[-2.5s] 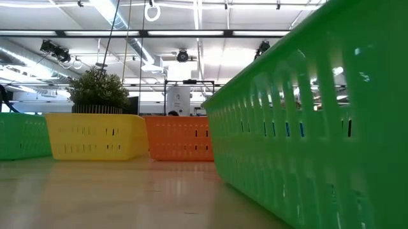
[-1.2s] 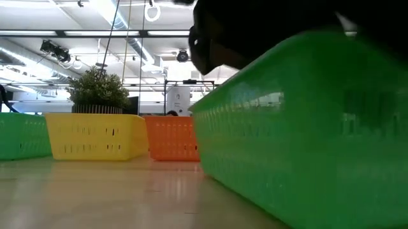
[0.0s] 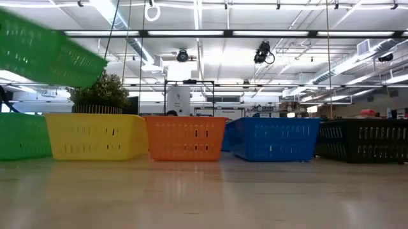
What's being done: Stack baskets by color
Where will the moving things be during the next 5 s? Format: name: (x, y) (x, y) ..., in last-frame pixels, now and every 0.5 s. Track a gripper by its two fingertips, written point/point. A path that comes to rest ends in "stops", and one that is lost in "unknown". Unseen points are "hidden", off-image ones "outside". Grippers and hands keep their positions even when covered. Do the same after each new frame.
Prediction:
green plastic basket: (40, 51) (22, 92) (14, 125) (13, 132) stops
orange plastic basket: hidden hidden hidden hidden hidden hidden hidden hidden hidden (182, 56) (184, 68)
robot's left gripper: outside outside outside (13, 42)/outside (127, 50)/(129, 49) (165, 91)/(173, 91) (168, 120)/(173, 123) (167, 129)/(170, 133) (165, 129)/(165, 130) (175, 63)/(175, 63) (187, 20)/(187, 19)

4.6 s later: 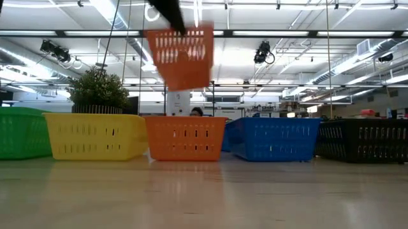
orange plastic basket: (182, 56) (184, 72) (186, 87) (188, 107) (189, 132) stops
robot's left gripper: (184, 35)/(184, 35) (190, 31)/(190, 30) (192, 57)/(193, 57) (190, 87)/(190, 87) (189, 94)/(190, 95) (215, 16)/(224, 2) outside (164, 34)/(169, 25) (166, 12)/(170, 9) (158, 13)/(163, 10) (160, 11)/(165, 8)
robot's right gripper: outside outside outside outside outside outside outside (284, 53)/(282, 53) (256, 94)/(252, 94) (260, 122)/(254, 120) (260, 134)/(256, 132)

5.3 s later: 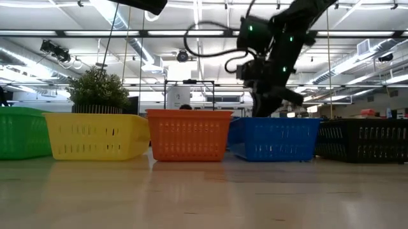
blue plastic basket: (241, 132) (258, 93) (261, 81) (268, 80) (276, 93) (276, 108) (277, 126) (277, 134) stops
robot's left gripper: (161, 9)/(166, 5) (163, 6)/(168, 2) (163, 5)/(169, 1) (164, 4)/outside (165, 3)/outside (166, 2)/outside (165, 3)/outside (165, 3)/outside (176, 16)/(183, 13) (181, 28)/(188, 25) (181, 27)/(188, 25)
robot's right gripper: (253, 125)/(253, 125) (272, 85)/(272, 85) (288, 86)/(287, 86) (286, 67)/(285, 68) (296, 82)/(295, 83) (297, 86)/(292, 87) (271, 89)/(267, 92) (267, 88)/(266, 88) (252, 108)/(253, 108) (256, 135)/(257, 133) (255, 122)/(255, 121)

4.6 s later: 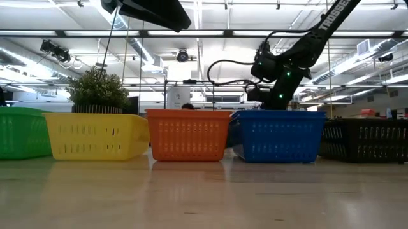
yellow plastic basket: hidden hidden hidden hidden (258, 83) (249, 67) (237, 63) (224, 58) (172, 67) (110, 80) (100, 113)
robot's left gripper: (181, 28)/(188, 25) (181, 27)/(188, 25) (182, 27)/(189, 23) (182, 26)/(188, 23) outside (244, 33)/(246, 32) (239, 56)/(238, 54) (228, 49)/(228, 49) (160, 29)/(160, 30) (98, 71)/(97, 71) (95, 115)/(94, 115)
robot's right gripper: (257, 136)/(257, 134) (255, 119)/(255, 119) (261, 139)/(261, 137) (266, 123)/(266, 123) (286, 72)/(285, 72) (283, 70)/(282, 70) (286, 70)/(285, 70) (267, 21)/(255, 19) outside outside outside

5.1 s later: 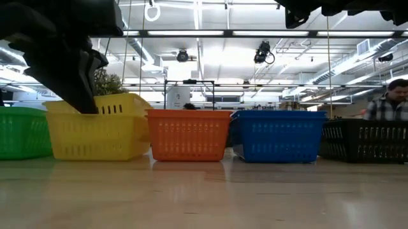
yellow plastic basket: (101, 120) (101, 123) (100, 128) (96, 131) stops
robot's left gripper: (95, 118)/(94, 118) (107, 100)/(101, 99) (125, 74)/(122, 71) (105, 132)/(105, 132) (111, 128)/(111, 129) (137, 73)/(137, 73) (145, 24)/(145, 23) (129, 3)/(129, 2) (126, 2)/(125, 1) (126, 1)/outside outside
robot's right gripper: outside outside outside outside outside/(269, 0) (271, 12)/(262, 20) (222, 59)/(222, 65) (184, 101)/(190, 102) (177, 128)/(187, 126) (191, 140)/(196, 138) (205, 107)/(205, 106)

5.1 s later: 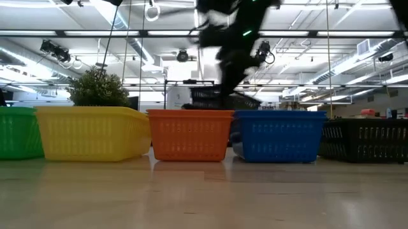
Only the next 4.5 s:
black plastic basket: (223, 103) (304, 103) (367, 104) (362, 116) (365, 137) (365, 137) (366, 137) (368, 137) (372, 136) (368, 137)
black plastic basket: (362, 140) (362, 140) (362, 140) (362, 140) (362, 140) (362, 140) (363, 140) (367, 141) (371, 141) (367, 141)
robot's left gripper: outside outside (139, 5)/(139, 4) (144, 8)/(144, 7) stops
robot's right gripper: (218, 100)/(218, 100) (364, 71)/(360, 71) outside outside outside/(407, 85) (335, 105)/(335, 105) (345, 147)/(345, 147) (357, 148)/(357, 148) (345, 137)/(345, 137) (352, 139)/(351, 140)

